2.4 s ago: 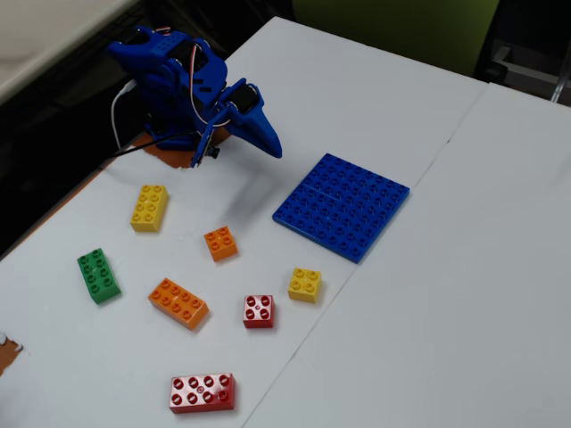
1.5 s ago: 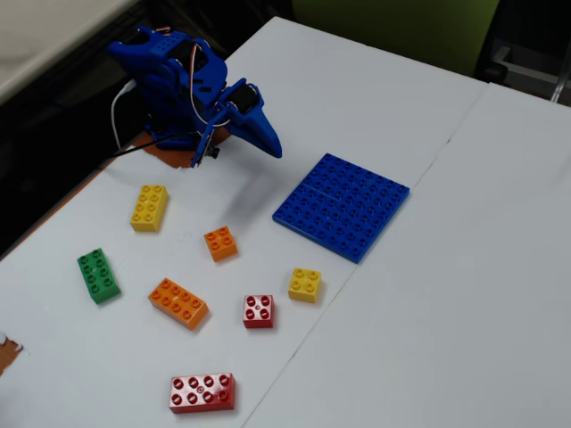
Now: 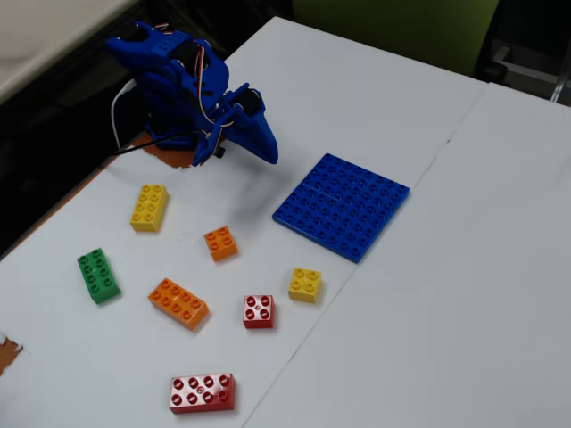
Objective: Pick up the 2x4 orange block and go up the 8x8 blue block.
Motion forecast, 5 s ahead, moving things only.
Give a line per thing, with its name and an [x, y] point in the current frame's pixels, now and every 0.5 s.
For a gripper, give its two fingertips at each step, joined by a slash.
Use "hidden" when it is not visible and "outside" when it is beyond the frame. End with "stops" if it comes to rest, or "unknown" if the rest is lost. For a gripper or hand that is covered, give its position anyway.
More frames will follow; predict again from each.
gripper: [275, 164]/[275, 164] [259, 152]/[259, 152] [249, 173]/[249, 173] [230, 227]/[230, 227] [193, 240]/[193, 240] [144, 255]/[144, 255] [144, 296]/[151, 290] [158, 304]/[181, 287] [165, 312]/[190, 292] [167, 317]/[193, 298] [169, 319]/[193, 300]

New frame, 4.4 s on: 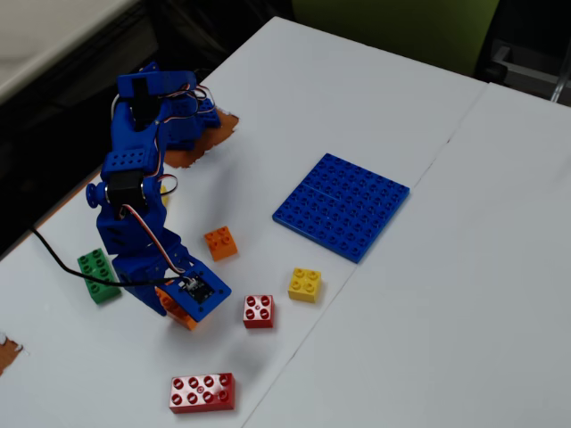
orange 2x4 block: [178, 304] [178, 304] [177, 304] [169, 281] [196, 243] [232, 204] [269, 183] [307, 167] [327, 162] [330, 165] [331, 168]
gripper: [167, 317]/[192, 297] [169, 319]/[194, 299] [169, 319]/[186, 306] [163, 295]/[181, 281] [177, 258]/[196, 245] [217, 220]/[237, 208] [263, 183]/[282, 170] [303, 171]/[320, 158] [322, 176]/[337, 162] [321, 177]/[336, 164] [323, 181]/[338, 168]

